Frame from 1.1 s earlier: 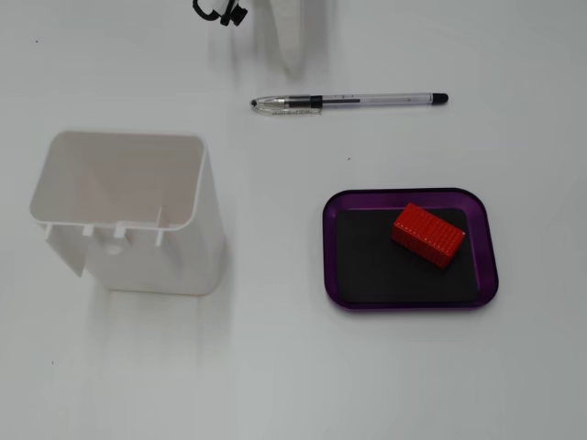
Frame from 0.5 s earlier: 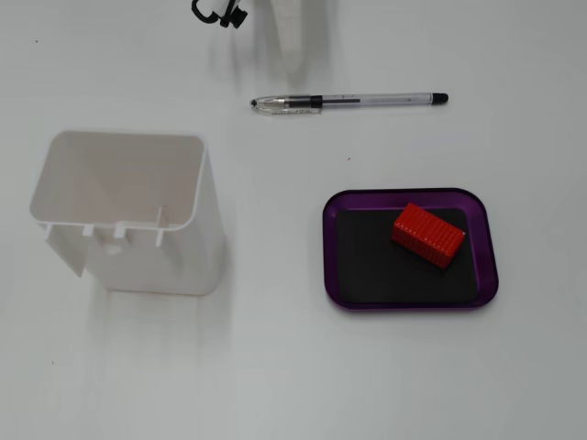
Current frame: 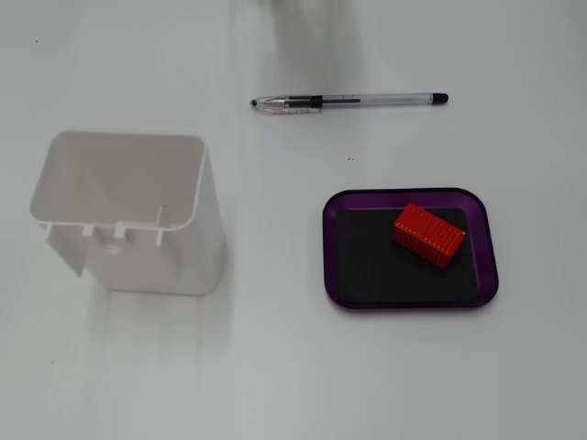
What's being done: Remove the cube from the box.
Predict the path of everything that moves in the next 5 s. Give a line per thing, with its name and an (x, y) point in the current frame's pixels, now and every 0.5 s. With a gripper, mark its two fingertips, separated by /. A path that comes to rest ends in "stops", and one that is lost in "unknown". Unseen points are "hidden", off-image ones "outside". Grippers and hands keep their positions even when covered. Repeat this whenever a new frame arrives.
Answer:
red ribbed block: (428, 236) (428, 236) (428, 236) (427, 229) (426, 221) (431, 203) (444, 126) (457, 49) (387, 73) (357, 109) (358, 114)
purple tray with black liner: (410, 249) (410, 249) (410, 249) (411, 244) (411, 237) stops
white robot gripper: outside outside (443, 262)/(444, 211) (425, 263)/(438, 209) (402, 264)/(431, 207) (402, 246)/(429, 195) (424, 164)/(437, 119) (446, 82)/(445, 44) (382, 102)/(383, 66) (350, 134)/(351, 99) (353, 130)/(352, 94)

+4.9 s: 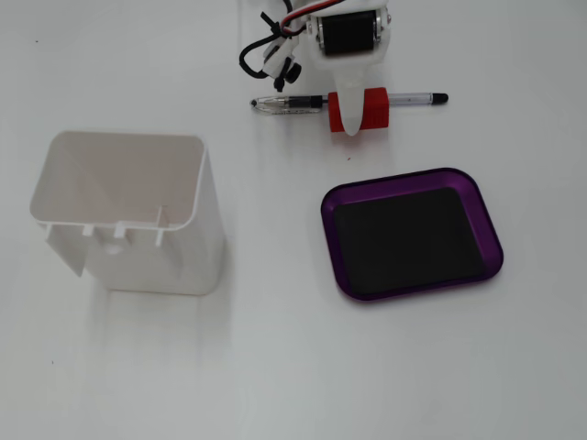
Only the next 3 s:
red ribbed block: (359, 110) (358, 130) stops
white robot gripper: (352, 135)/(353, 100) (354, 110)/(349, 71) outside (292, 60)/(292, 49) (280, 72)/(280, 66) (284, 67)/(284, 62) (284, 68)/(284, 62)

